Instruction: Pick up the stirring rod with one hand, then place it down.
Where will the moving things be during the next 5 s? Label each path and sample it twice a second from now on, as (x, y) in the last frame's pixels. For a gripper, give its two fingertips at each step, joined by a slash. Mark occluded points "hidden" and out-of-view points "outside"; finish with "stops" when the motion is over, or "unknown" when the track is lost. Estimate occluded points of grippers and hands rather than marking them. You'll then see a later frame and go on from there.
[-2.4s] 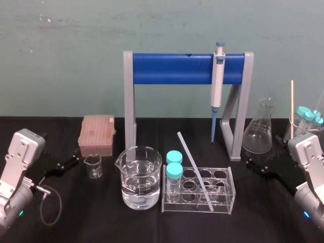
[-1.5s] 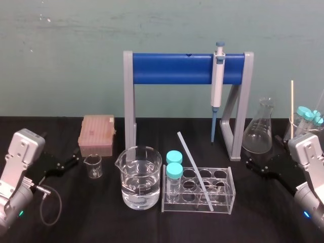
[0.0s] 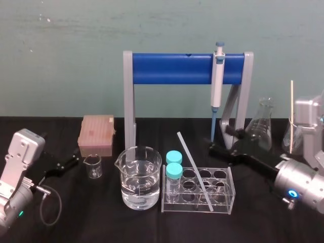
white stirring rod: (195, 172) (195, 172) (195, 172) (195, 172) (195, 172) (195, 172) (196, 170) (198, 161) (206, 144) (221, 116) (230, 96)
robot's right gripper: (204, 139)/(224, 128) (176, 151)/(195, 138) (167, 148)/(186, 135) (163, 151)/(182, 135) (164, 149)/(180, 136) (168, 146)/(177, 139) (174, 143)/(175, 142) (178, 128)/(180, 127) (190, 123)/(192, 121) (214, 74)/(217, 73) (224, 59)/(226, 57)

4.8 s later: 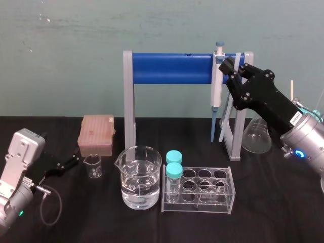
white stirring rod: (229, 97) (232, 95) (232, 96) (232, 99) (231, 99) (229, 101) (226, 110) (221, 120) (216, 133) (210, 146) (203, 153)
robot's right gripper: (222, 61)/(225, 60) (225, 59)/(228, 57) (225, 61)/(227, 59) (225, 63)/(227, 61) (224, 64)/(226, 62) (222, 65)/(224, 63) (221, 66)/(224, 65) (215, 77)/(217, 76) (206, 107)/(208, 105) (200, 113)/(201, 112) (191, 123)/(193, 121)

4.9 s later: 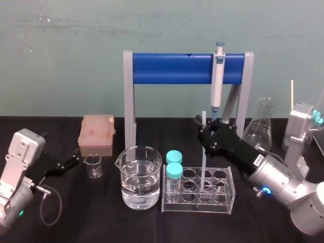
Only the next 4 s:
white stirring rod: (204, 151) (200, 162) (201, 164) (200, 166) (197, 170) stops
robot's right gripper: (192, 120)/(194, 118) (188, 132)/(190, 131) (188, 135)/(189, 133) (187, 135)/(190, 132) (181, 137)/(192, 128) (177, 140)/(197, 125) (212, 149)/(234, 135) (249, 147)/(277, 140) (250, 147)/(278, 141)

